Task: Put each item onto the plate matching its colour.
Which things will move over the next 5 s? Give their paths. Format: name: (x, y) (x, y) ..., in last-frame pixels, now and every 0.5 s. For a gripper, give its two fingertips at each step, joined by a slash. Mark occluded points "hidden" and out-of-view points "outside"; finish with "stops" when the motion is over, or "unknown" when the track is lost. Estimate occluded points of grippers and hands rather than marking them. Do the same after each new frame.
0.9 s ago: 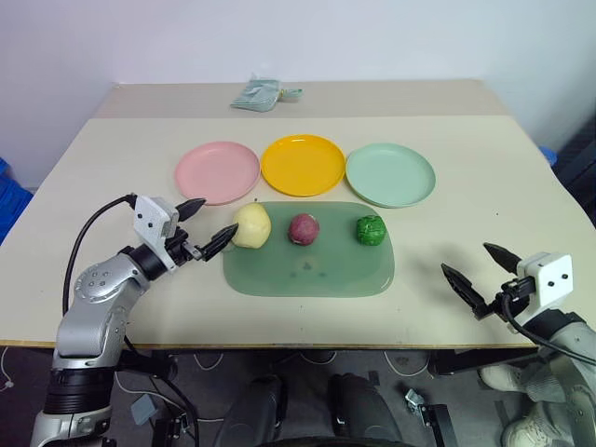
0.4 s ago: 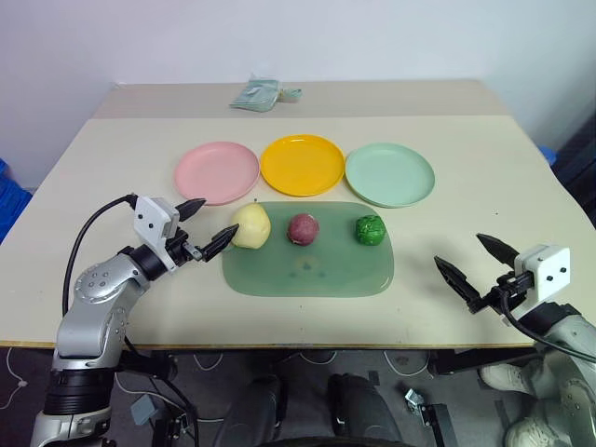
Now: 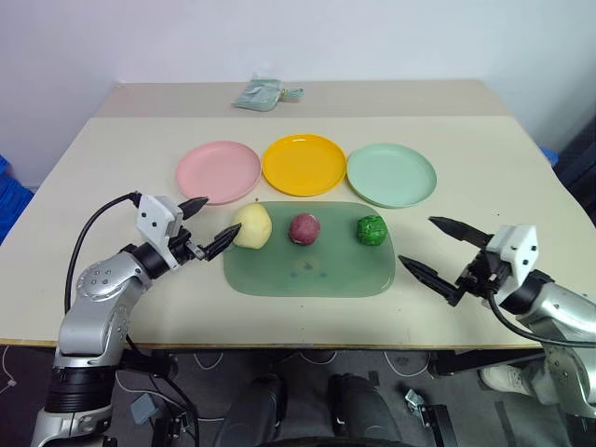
pale yellow pear: (250, 225) (250, 225) (250, 225) (250, 225) (255, 200) (265, 143) (281, 153) (297, 164) (302, 168) stops
reddish-purple passion fruit: (304, 229) (304, 229) (304, 229) (304, 229) (306, 229) (312, 227) (312, 227) (312, 227) (302, 217) (278, 191) (254, 164)
left gripper: (209, 198)/(242, 223) (215, 206)/(245, 232) (225, 207)/(254, 232) (235, 207)/(264, 231) (245, 185)/(273, 205) (258, 131)/(285, 148) (261, 148)/(287, 170) (264, 165)/(289, 192) (267, 173)/(290, 201) (254, 164)/(279, 186) (240, 155)/(267, 170)
right gripper: (428, 218)/(398, 255) (391, 217)/(370, 261) (389, 215)/(368, 260) (386, 214)/(366, 258) (388, 211)/(366, 255) (393, 204)/(367, 246) (400, 210)/(373, 251) (408, 216)/(379, 255) (416, 229)/(386, 266) (419, 225)/(387, 261) (422, 221)/(388, 256)

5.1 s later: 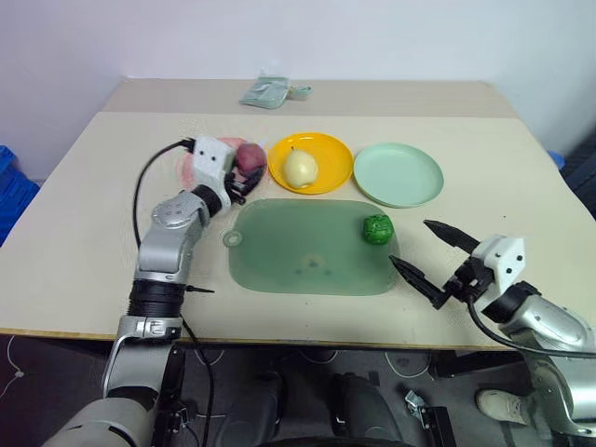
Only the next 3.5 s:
reddish-purple passion fruit: (250, 159) (225, 164) (220, 168) (213, 170) stops
small green cabbage: (379, 230) (377, 229) (375, 229) (373, 228) (373, 219) (376, 198) (390, 174) (383, 181)
left gripper: (237, 154)/(264, 167) (222, 166)/(248, 180) (224, 178)/(253, 200) (229, 193)/(257, 223) (234, 202)/(260, 236) (245, 210)/(267, 248) (253, 198)/(277, 238) (238, 198)/(267, 228)
right gripper: (423, 221)/(388, 255) (412, 219)/(379, 250) (406, 221)/(374, 249) (398, 220)/(367, 245) (390, 211)/(367, 230) (388, 192)/(370, 204) (399, 164)/(375, 178) (416, 181)/(385, 206)

